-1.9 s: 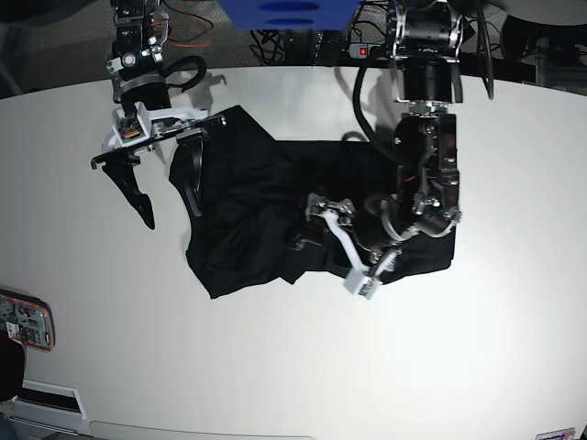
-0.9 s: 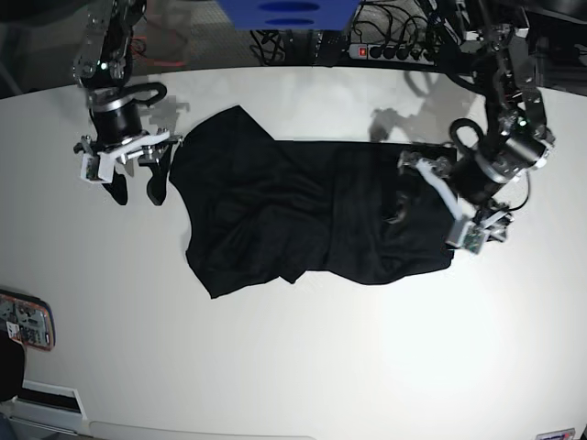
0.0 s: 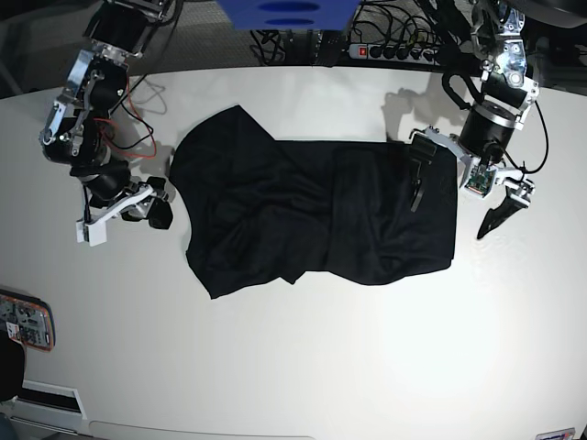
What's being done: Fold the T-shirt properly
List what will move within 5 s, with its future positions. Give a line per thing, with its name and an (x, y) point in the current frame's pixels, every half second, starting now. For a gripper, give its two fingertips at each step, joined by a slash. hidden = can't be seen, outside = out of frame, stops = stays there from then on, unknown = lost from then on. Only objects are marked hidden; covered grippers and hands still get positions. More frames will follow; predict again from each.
black T-shirt: (307, 207) (307, 207) (307, 207) (307, 207) (309, 206) (291, 208) (268, 211) (238, 217) (245, 223) (265, 220) (288, 214)
robot's left gripper: (482, 239)/(421, 214) (479, 231)/(418, 206) (479, 225)/(418, 200) (478, 220)/(417, 194) (478, 221)/(418, 195) (478, 221)/(418, 195) (479, 221)/(418, 195) (479, 221)/(418, 195) (479, 221)/(418, 195) (478, 220)/(417, 195) (465, 218)/(405, 191)
robot's right gripper: (170, 212)/(145, 205) (190, 190)/(167, 185) (200, 195)/(179, 189) (251, 205)/(229, 203) (238, 198)/(236, 198) (218, 195)/(216, 195) (171, 207)/(169, 208) (127, 205)/(125, 205) (153, 242)/(151, 243) (235, 246)/(233, 248) (287, 238)/(286, 240)

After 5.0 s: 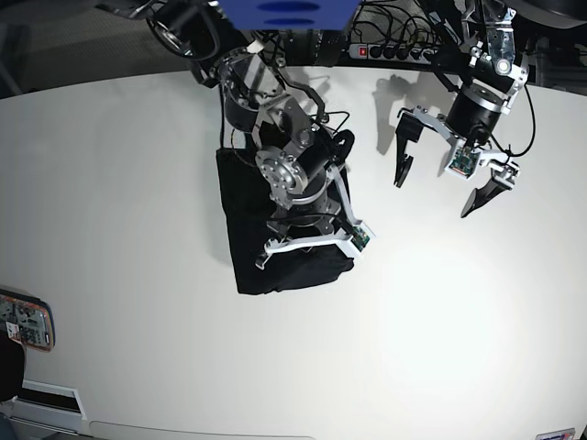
black T-shirt: (288, 214) (297, 211) (297, 211) (295, 205) (300, 203) (301, 201) (299, 198) stops
robot's left gripper: (465, 218)/(405, 191) (465, 218)/(406, 191) (465, 218)/(406, 191) (487, 221)/(428, 195) (488, 222)/(428, 198) (488, 224)/(428, 199) (487, 224)/(427, 199) (487, 224)/(427, 199) (415, 203)/(360, 168) (373, 180)/(323, 140) (365, 174)/(315, 138)
robot's right gripper: (287, 238)/(286, 240) (319, 223)/(317, 224) (336, 213)/(307, 239) (382, 235)/(342, 259) (319, 294)/(279, 310) (316, 242)/(282, 254) (312, 245)/(278, 257) (318, 235)/(282, 249) (311, 250)/(271, 265) (300, 313)/(260, 329) (266, 305)/(265, 305)

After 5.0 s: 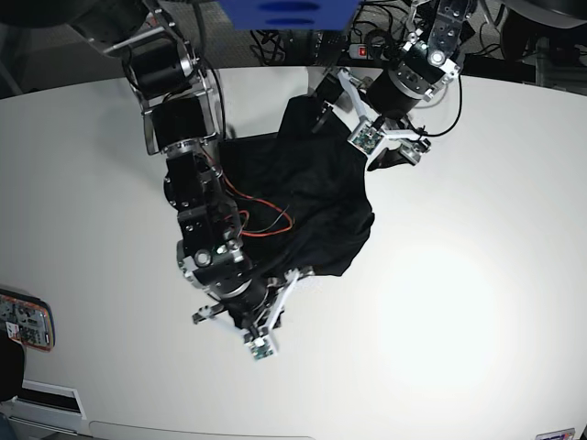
black T-shirt: (298, 193) (298, 195) (298, 196) (293, 204) (309, 211) (314, 214) (316, 216) (314, 215) (308, 217) (305, 221) (303, 222)
robot's left gripper: (365, 174)/(315, 138) (343, 155)/(298, 118) (347, 164)/(301, 132) (354, 186)/(309, 156) (396, 217)/(348, 194) (401, 250)/(354, 229) (405, 274)/(365, 241) (399, 257)/(355, 229) (384, 260)/(338, 241) (382, 267)/(336, 249) (363, 266)/(320, 245)
robot's right gripper: (266, 305)/(265, 305) (271, 306)/(271, 306) (270, 290)/(270, 290) (262, 272)/(262, 272) (257, 248)/(256, 248) (260, 201)/(260, 201) (277, 185)/(277, 185) (268, 190)/(268, 190) (268, 191)/(268, 191) (269, 191)/(269, 191) (275, 186)/(275, 186)

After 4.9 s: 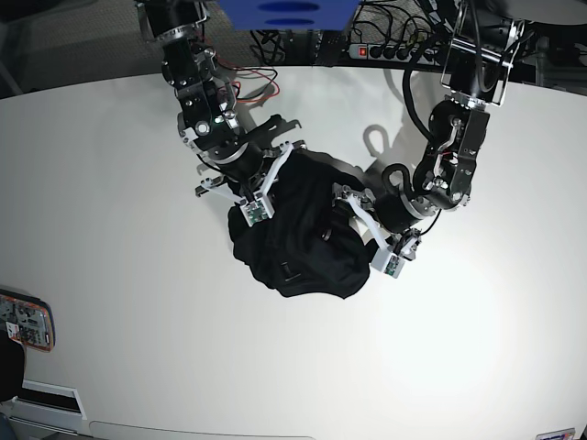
robot's left gripper: (361, 266)/(318, 247) (375, 264)/(331, 239) (429, 278)/(384, 253) (452, 283)/(402, 257) (450, 223)/(395, 195) (446, 177)/(390, 149) (430, 135)/(379, 100) (441, 127)/(385, 90) (422, 45)/(381, 3) (418, 10)/outside (392, 14)/outside
robot's right gripper: (268, 188)/(268, 188) (278, 184)/(278, 184) (273, 188)/(272, 188) (226, 227)/(211, 230) (181, 220)/(165, 224) (143, 185)/(128, 188) (110, 163)/(94, 164) (97, 103)/(82, 106) (96, 52)/(82, 55) outside outside

